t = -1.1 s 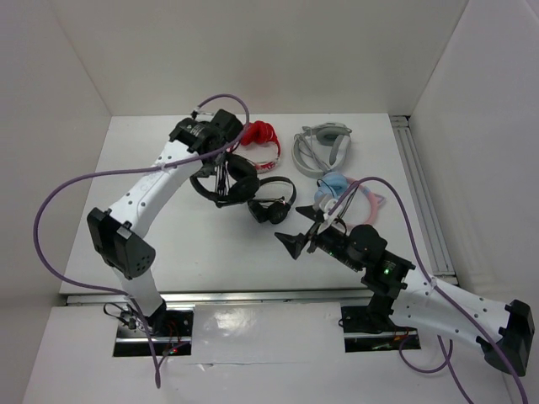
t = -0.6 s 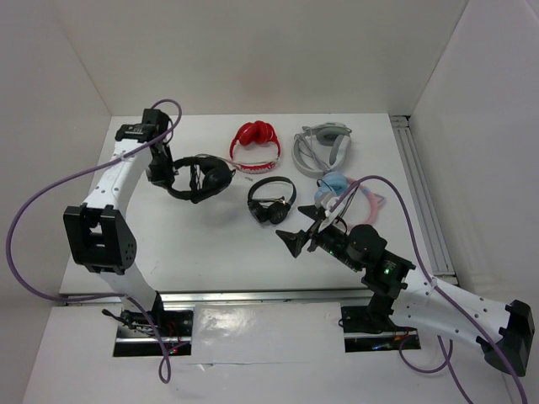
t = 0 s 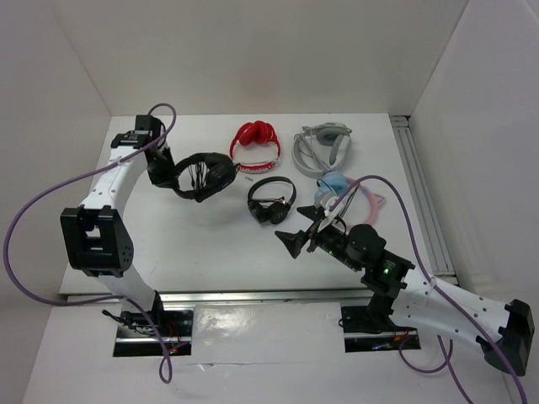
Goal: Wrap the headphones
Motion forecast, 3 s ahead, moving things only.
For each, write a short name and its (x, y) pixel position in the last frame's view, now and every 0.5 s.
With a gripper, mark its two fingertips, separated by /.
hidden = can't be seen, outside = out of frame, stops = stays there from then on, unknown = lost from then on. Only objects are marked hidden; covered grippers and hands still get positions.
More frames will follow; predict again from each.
large black headphones with wrapped cable: (205, 176) (189, 179) (196, 191) (208, 204) (214, 213) stops
robot's left gripper: (174, 187)/(177, 186) (157, 192)/(160, 191) (165, 203)/(168, 202) (182, 223)/(185, 221) (173, 236)/(195, 220) (160, 209)/(186, 192) (151, 232)/(178, 228)
robot's right gripper: (275, 230)/(296, 208) (276, 224)/(300, 206) (279, 224)/(303, 208) (280, 225)/(304, 209) (279, 226)/(304, 210) (283, 213)/(311, 202) (329, 224)/(354, 215)

